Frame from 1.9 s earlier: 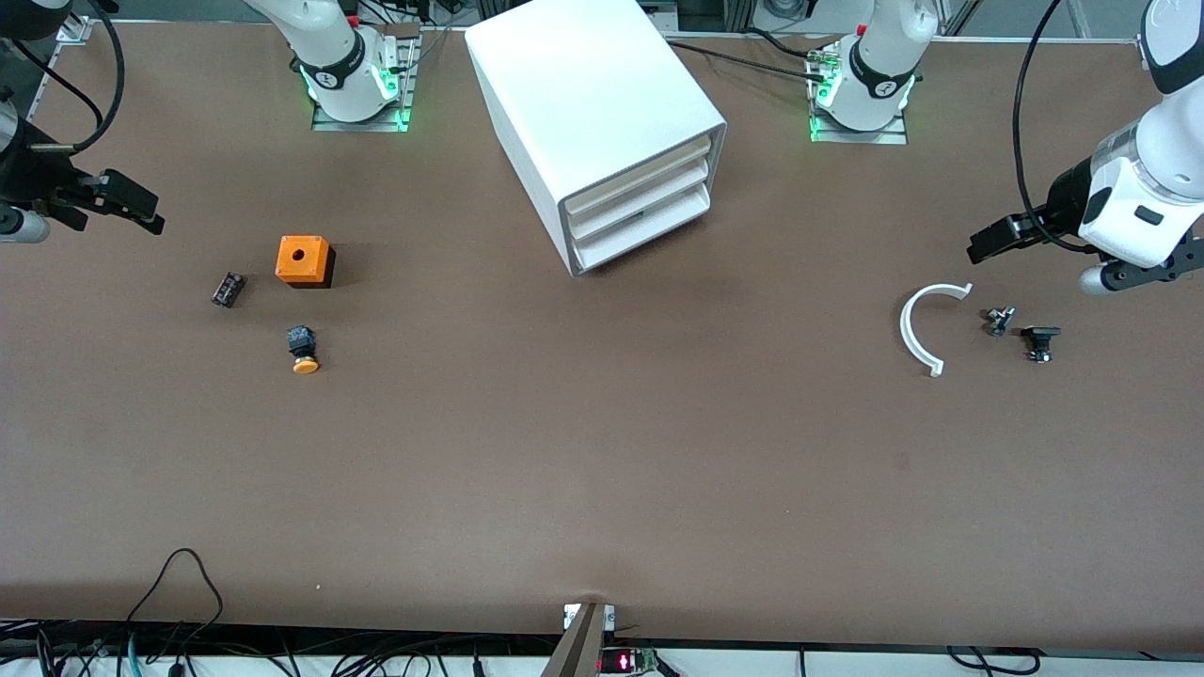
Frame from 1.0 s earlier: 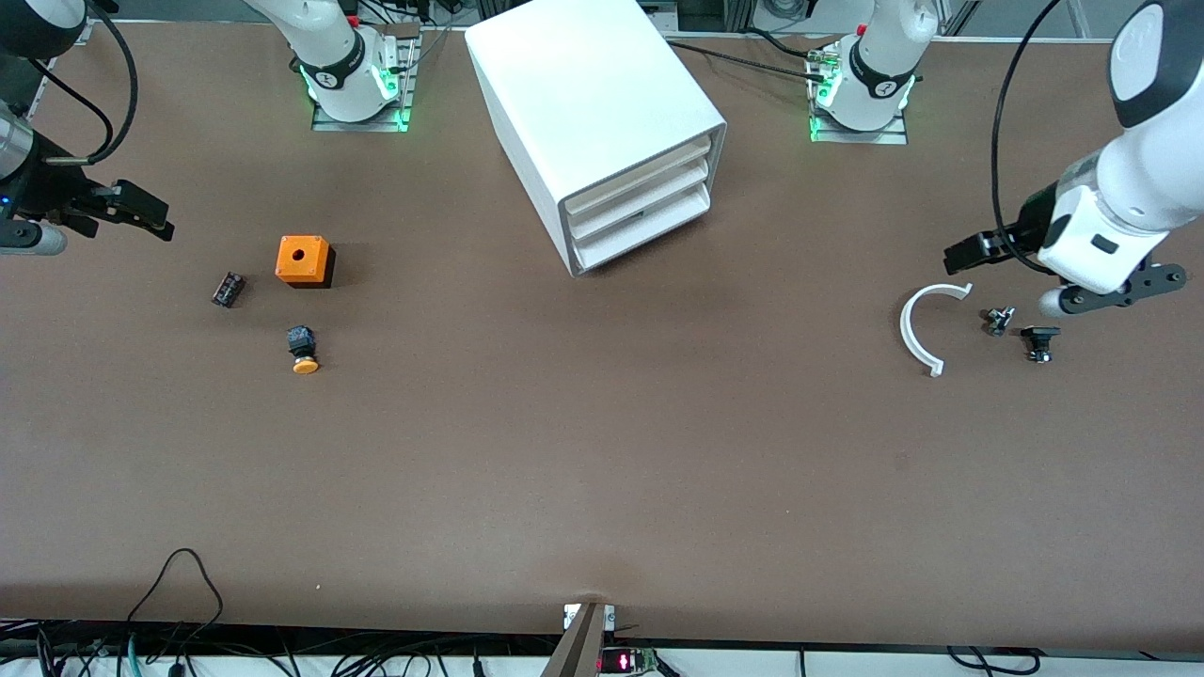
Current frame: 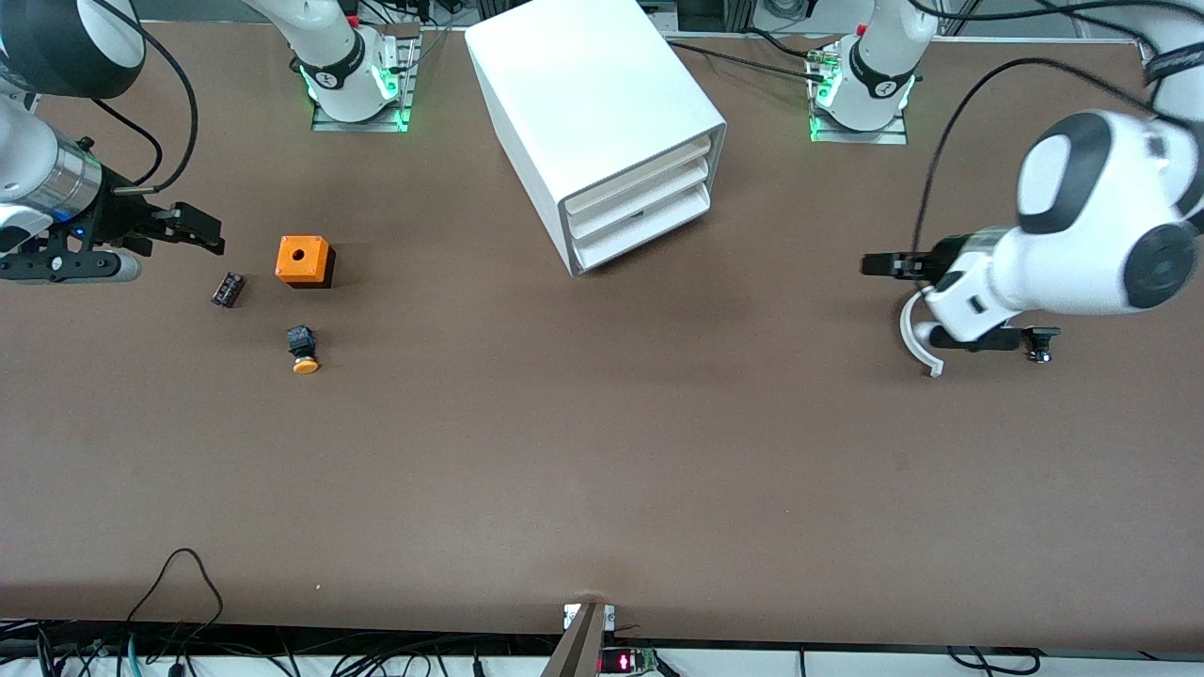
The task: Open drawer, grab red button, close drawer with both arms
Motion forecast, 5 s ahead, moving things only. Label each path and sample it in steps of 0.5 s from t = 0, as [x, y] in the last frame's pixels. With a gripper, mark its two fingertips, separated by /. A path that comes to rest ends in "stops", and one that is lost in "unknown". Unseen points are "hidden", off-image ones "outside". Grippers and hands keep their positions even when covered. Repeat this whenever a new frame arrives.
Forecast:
white drawer: [613, 150] [613, 150] [613, 150] [613, 150] [615, 153] [632, 185] [662, 230] stops
red push button: hidden hidden hidden hidden hidden [636, 207] [668, 251] [668, 258] stops
robot's left gripper: [861, 265]/[917, 268] [744, 252]/[782, 260] [675, 206]/[707, 220] [650, 173]/[678, 188] [660, 188]/[671, 193] [685, 222]/[694, 226] [715, 262]/[728, 269] [764, 308]/[801, 322] [912, 281]/[967, 302] [1001, 236]/[1075, 251] [997, 245]/[1070, 259]
robot's right gripper: [152, 250]/[218, 249] [170, 252]/[237, 248] [178, 259]/[247, 245] [178, 270]/[243, 242] [182, 279]/[241, 235] [209, 288]/[252, 232] [254, 317]/[281, 254] [432, 287]/[435, 223] [583, 271]/[570, 213] [646, 300]/[632, 249] [663, 288]/[645, 239]

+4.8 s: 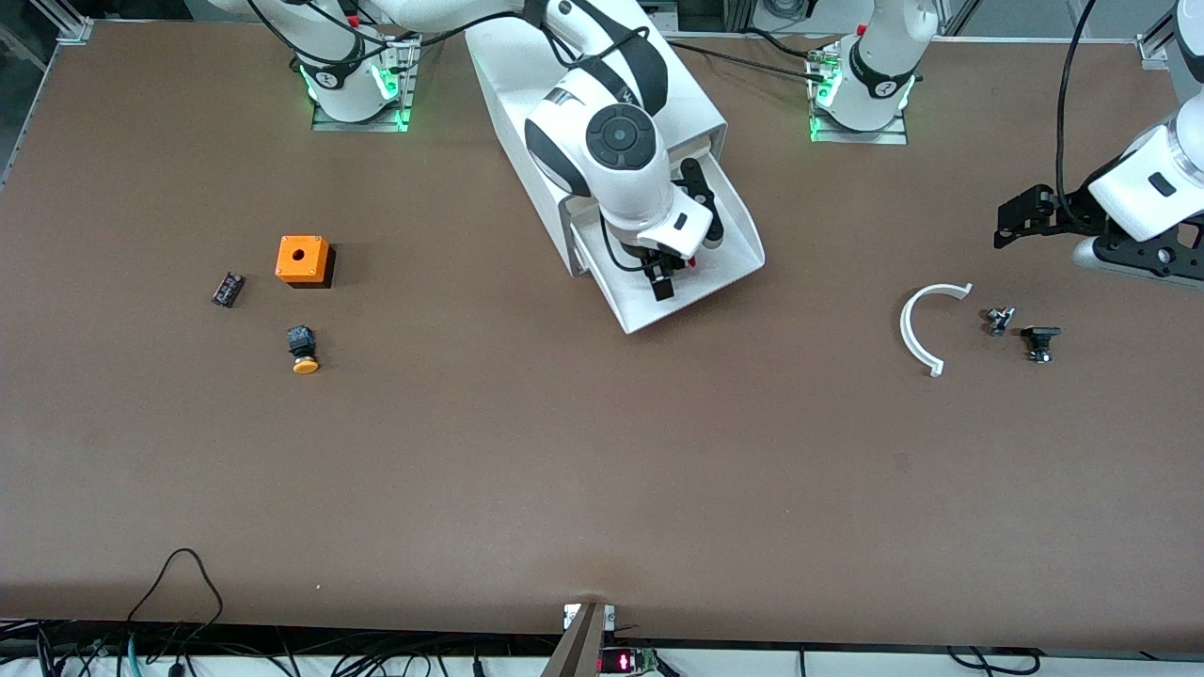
red push button: [668, 263] [668, 263] [668, 263] [668, 263] [680, 260] [659, 280] [564, 311] [469, 342] [405, 349] [370, 349] [367, 344]
robot's left gripper: [998, 243]/[1071, 257] [997, 246]/[1070, 260] [999, 247]/[1072, 260] [999, 248]/[1072, 262] [1002, 251]/[1075, 265] [1001, 253]/[1075, 266] [1002, 253]/[1075, 266] [1002, 255]/[1075, 268] [994, 261]/[1067, 273] [825, 323]/[887, 321] [742, 345]/[793, 335]
robot's right gripper: [660, 290]/[644, 241] [661, 290]/[644, 243] [661, 287]/[646, 246] [661, 280]/[652, 257] [669, 277]/[662, 257] [641, 296]/[644, 273] [523, 350]/[538, 328] [445, 334]/[468, 324] [382, 342]/[405, 339] [350, 342]/[372, 339] [343, 339]/[374, 334]

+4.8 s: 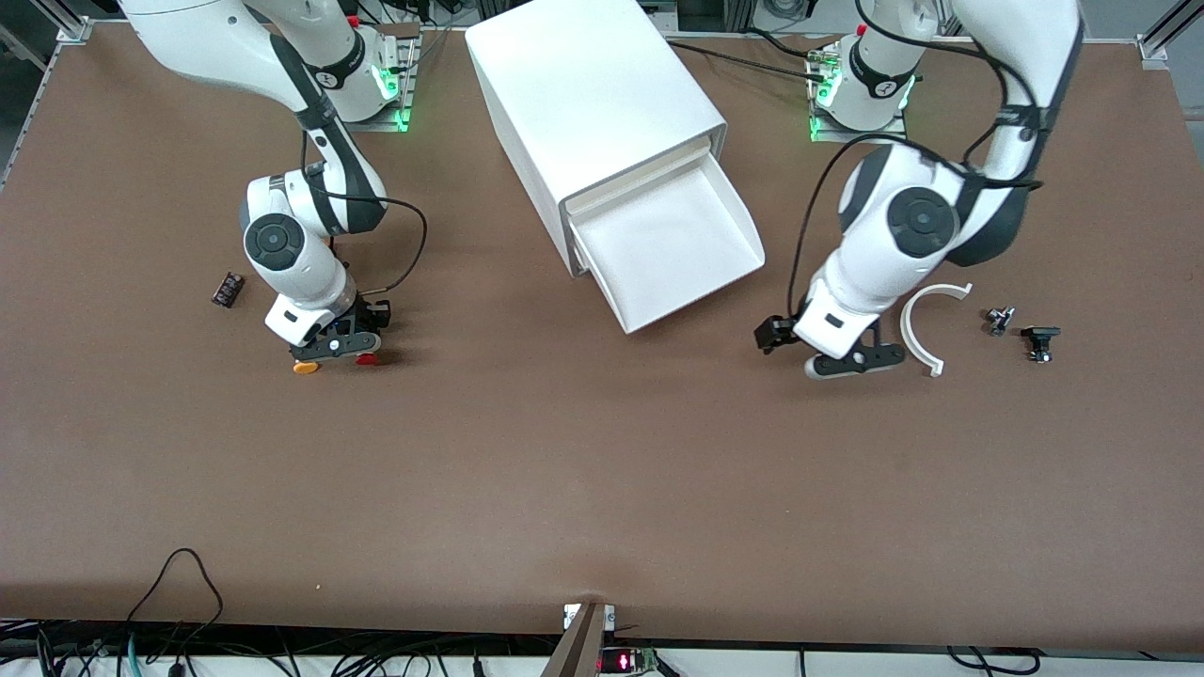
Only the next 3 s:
white drawer: [664, 239] [664, 239] [640, 195] [619, 160] [615, 153] stops
robot's left gripper: [766, 348]/[820, 341] [716, 325]/[763, 313] [682, 262]/[729, 250] [661, 226]/[709, 219] [659, 212]/[707, 206] [737, 300]/[786, 286] [870, 275]/[925, 254]
robot's right gripper: [352, 337]/[373, 333] [308, 336]/[362, 330] [274, 321]/[337, 316] [191, 290]/[264, 290] [98, 278]/[172, 284] [73, 249]/[147, 255] [80, 214]/[152, 219]

